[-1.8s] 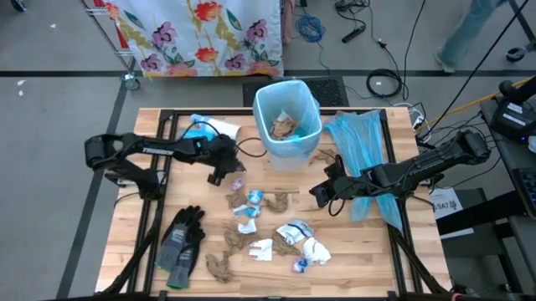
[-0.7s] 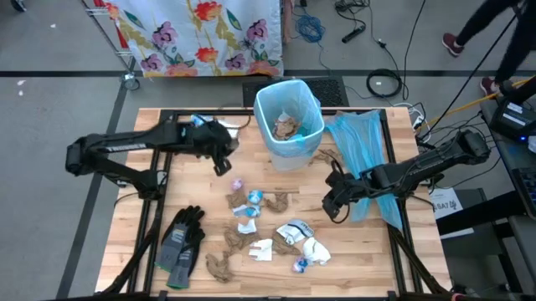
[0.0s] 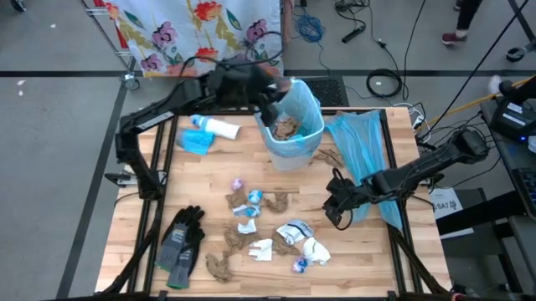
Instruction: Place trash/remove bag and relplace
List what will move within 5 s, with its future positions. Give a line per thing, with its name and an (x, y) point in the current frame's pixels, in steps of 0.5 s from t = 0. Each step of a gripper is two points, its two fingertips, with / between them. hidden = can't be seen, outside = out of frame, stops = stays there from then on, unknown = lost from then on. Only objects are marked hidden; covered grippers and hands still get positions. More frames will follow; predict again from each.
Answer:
dark foil wrapper: (281, 85) (287, 99) (294, 113) stops
pink crumpled wrapper: (237, 184) (237, 184) (237, 184) hidden hidden hidden hidden (250, 132) (269, 108) (286, 101) (294, 117)
robot's left gripper: (280, 92)/(282, 95) (279, 103)/(285, 110) (238, 140)/(245, 149) (235, 178)/(241, 185) (235, 178)/(240, 182) (235, 183)/(239, 188) (238, 184)/(238, 185) (244, 159)/(245, 159) (268, 104)/(268, 104) (281, 94)/(287, 101) (258, 116)/(264, 125)

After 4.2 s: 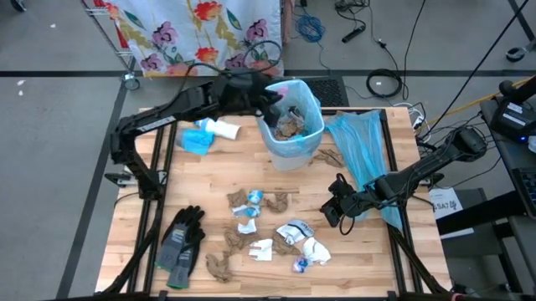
pink crumpled wrapper: (281, 91) (289, 107) (297, 124) (299, 127) (299, 127) (299, 127) (299, 127) (299, 127) hidden (299, 127) (299, 127)
twisted brown paper: (277, 202) (277, 202) (277, 202) (277, 202) (277, 202) (277, 202) hidden hidden (269, 139) (275, 114) (282, 118)
robot's left gripper: (279, 95)/(280, 96) (277, 96)/(284, 104) (246, 141)/(252, 150) (253, 188)/(257, 199) (239, 203)/(242, 214) (221, 197)/(223, 207) (206, 192)/(206, 202) (209, 189)/(209, 199) (210, 181)/(212, 191) (211, 182)/(213, 191) (212, 185)/(213, 195)
robot's right gripper: (320, 210)/(321, 208) (319, 209)/(321, 207) (317, 209)/(319, 207) (310, 215)/(311, 209) (293, 216)/(294, 205) (277, 208)/(278, 198) (272, 208)/(274, 203) (276, 209)/(276, 209) (271, 171)/(271, 171) (279, 109)/(281, 108) (281, 114)/(290, 106)

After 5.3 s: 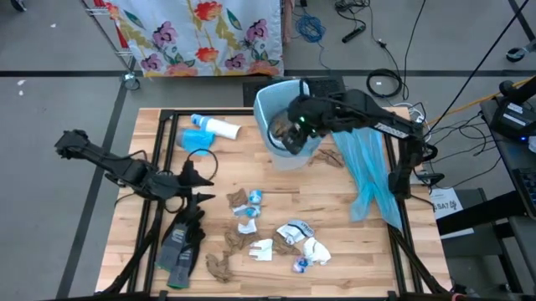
blue wrapper ball: (255, 196) (255, 196) (255, 196) (256, 196) (279, 198) (286, 202) hidden hidden hidden hidden (294, 113)
robot's left gripper: (215, 185)/(216, 196) (231, 183)/(233, 195) (250, 189)/(250, 201) (253, 192)/(253, 203) (266, 197)/(267, 197) (280, 203)/(280, 203) (295, 194)/(297, 203) (289, 193)/(293, 202) (292, 211)/(292, 211) (299, 193)/(299, 193) (298, 109)/(299, 110)
robot's right gripper: (291, 134)/(300, 125) (298, 176)/(306, 166) (309, 214)/(318, 205) (317, 232)/(327, 226) (328, 226)/(337, 219) (336, 232)/(343, 226) (342, 227)/(347, 220) (342, 228)/(347, 220) (343, 227)/(347, 219) (341, 219)/(346, 211) (334, 222)/(339, 215)

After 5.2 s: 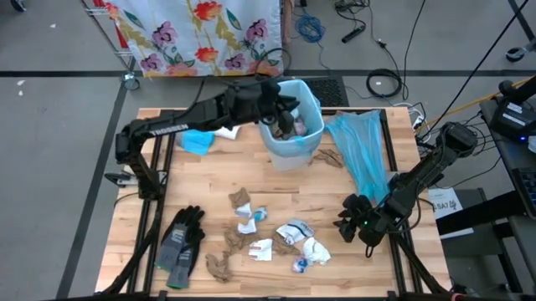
blue wrapper ball: (294, 113) (293, 128) (292, 131) stops
large crumpled white paper: (316, 252) (316, 252) (316, 252) (315, 252) (315, 252) (312, 250) (320, 239) (316, 199) (300, 136) (290, 120) (287, 129)
robot's left gripper: (295, 100)/(298, 103) (290, 128)/(295, 136) (282, 180)/(287, 188) (267, 210)/(272, 217) (246, 215)/(251, 222) (228, 206)/(232, 214) (219, 203)/(223, 212) (220, 205)/(224, 213) (222, 204)/(226, 213) (224, 199)/(228, 207) (225, 200)/(228, 208)
robot's right gripper: (334, 223)/(338, 216) (331, 223)/(335, 216) (326, 235)/(328, 226) (324, 249)/(323, 238) (319, 254)/(319, 243) (315, 252)/(318, 245) (326, 239)/(326, 239) (327, 196)/(327, 196) (304, 126)/(304, 126) (294, 100)/(298, 97) (308, 125)/(316, 117)

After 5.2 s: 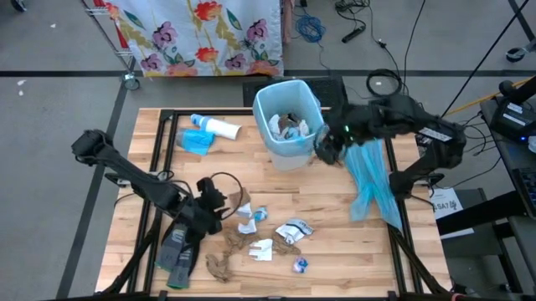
small white paper scrap: (244, 211) (244, 211) (247, 211) (253, 200) (266, 140) (274, 128) (281, 132) stops
robot's left gripper: (228, 198)/(230, 208) (238, 204)/(239, 214) (242, 213)/(242, 216) (248, 208)/(248, 208) (267, 147)/(267, 148) (284, 106)/(286, 109) (280, 112)/(285, 120) (247, 150)/(253, 159) (231, 183)/(237, 191) (235, 189)/(239, 198) (236, 196)/(237, 197)
robot's right gripper: (320, 145)/(327, 136) (327, 186)/(334, 177) (331, 224)/(338, 213) (332, 242)/(339, 236) (335, 225)/(338, 221) (342, 202)/(343, 199) (341, 199)/(342, 196) (340, 199)/(342, 197) (339, 201)/(340, 198) stops

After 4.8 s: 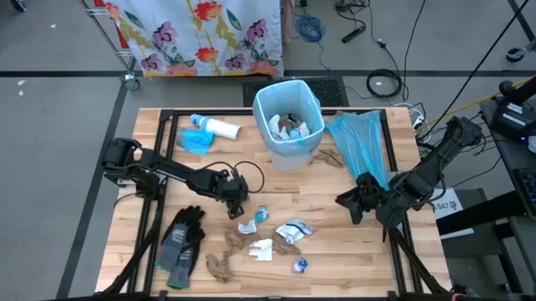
brown paper wad: (240, 196) (249, 174) (263, 124) (286, 126) (290, 130) stops
blue and white crumpled wrapper: (261, 214) (261, 214) (261, 214) (261, 214) (261, 214) (261, 214) (261, 214) (265, 215) (277, 196) (277, 128) (275, 120)
robot's left gripper: (236, 194)/(238, 199) (240, 179)/(240, 179) (255, 120)/(255, 120) (281, 102)/(283, 108) (269, 125)/(272, 133) (258, 180)/(260, 188) (261, 202)/(264, 209) (265, 219)/(266, 221) (277, 194)/(277, 194) (275, 120)/(275, 120) (270, 95)/(275, 100)
robot's right gripper: (335, 200)/(337, 198) (334, 200)/(336, 199) (335, 200)/(336, 198) (333, 195)/(334, 193) (333, 195)/(334, 193) (331, 196)/(333, 193) (328, 201)/(330, 199) (329, 209)/(330, 206) stops

